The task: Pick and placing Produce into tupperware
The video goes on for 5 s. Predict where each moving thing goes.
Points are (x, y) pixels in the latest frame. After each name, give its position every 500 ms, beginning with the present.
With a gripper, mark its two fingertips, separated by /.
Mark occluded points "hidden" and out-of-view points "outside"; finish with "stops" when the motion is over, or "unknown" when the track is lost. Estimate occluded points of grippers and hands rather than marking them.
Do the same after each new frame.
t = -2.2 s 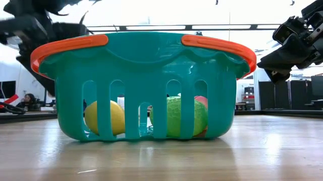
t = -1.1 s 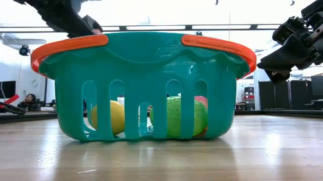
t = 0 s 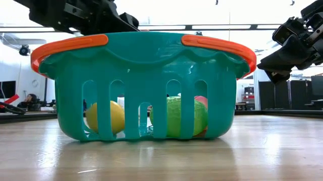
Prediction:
robot's left gripper: (152, 35)/(149, 33) (173, 34)/(172, 32) (193, 44)/(192, 43) (194, 43)/(194, 42) (194, 42)/(195, 41) (194, 41)/(194, 40) (195, 39)/(196, 35) outside (133, 7)/outside (60, 29)/outside (14, 43)/outside
robot's right gripper: (260, 63)/(258, 66) (260, 63)/(258, 66) (260, 63)/(258, 66) (261, 69)/(258, 71) stops

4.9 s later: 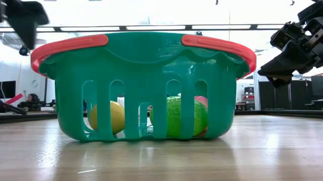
robot's left gripper: (31, 41)/outside outside outside outside outside outside outside outside outside outside outside

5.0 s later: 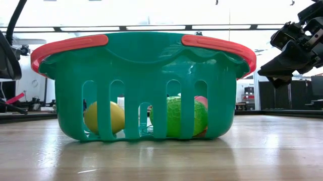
green cabbage: (179, 117) (179, 117) (179, 117) (179, 117) (179, 117) (179, 117) (177, 117) (175, 117) (173, 117) (172, 117) (169, 117)
pink peach: (197, 116) (197, 116) (197, 116) (197, 116) (197, 116) (197, 116) (196, 116) (194, 116) (193, 116) (192, 116) (190, 116)
green bell pepper: hidden hidden hidden (87, 12) (110, 24) hidden hidden hidden (112, 102) (111, 102) (113, 107)
robot's left gripper: outside outside (38, 25)/(5, 5) (105, 11)/outside (142, 30)/(129, 21) (162, 71)/(153, 69) (160, 80)/(151, 79) (147, 88)/(137, 87) (138, 90)/(129, 90) (130, 93)/(121, 92) (130, 93)/(120, 92)

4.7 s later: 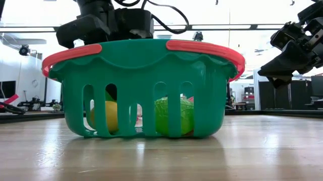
green bell pepper: (111, 103) (114, 110) (116, 112) (118, 113) stops
robot's left gripper: (130, 92)/(121, 92) (132, 94)/(120, 92) (146, 60)/(134, 48) outside outside outside outside outside outside outside outside

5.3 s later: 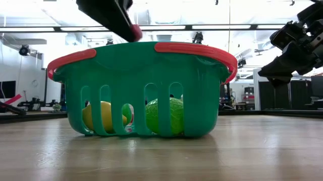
dark red toy produce: (133, 33) hidden (144, 94) hidden hidden hidden hidden hidden hidden hidden hidden
robot's left gripper: (135, 31)/(134, 30) (138, 58)/(137, 58) (144, 61)/(143, 61) (152, 53)/(150, 50) outside outside outside outside (109, 2)/outside stops
robot's right gripper: (262, 71)/(259, 73) (263, 82)/(261, 84) (263, 82)/(261, 85) (263, 82)/(261, 85) (254, 57)/(251, 60) (243, 33)/(240, 37) (212, 43)/(215, 47) (193, 79)/(192, 82) (189, 112)/(188, 110) (187, 107)/(187, 106) (190, 108)/(187, 107)

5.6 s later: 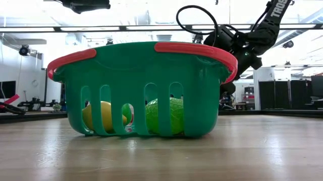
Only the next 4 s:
robot's right gripper: (188, 107)/(186, 106) (189, 111)/(188, 110) (184, 117)/(183, 115) (184, 115)/(182, 114) (183, 114)/(181, 113) (182, 114)/(182, 113) (182, 113)/(182, 113) (176, 102)/(176, 102) (169, 74)/(169, 74)

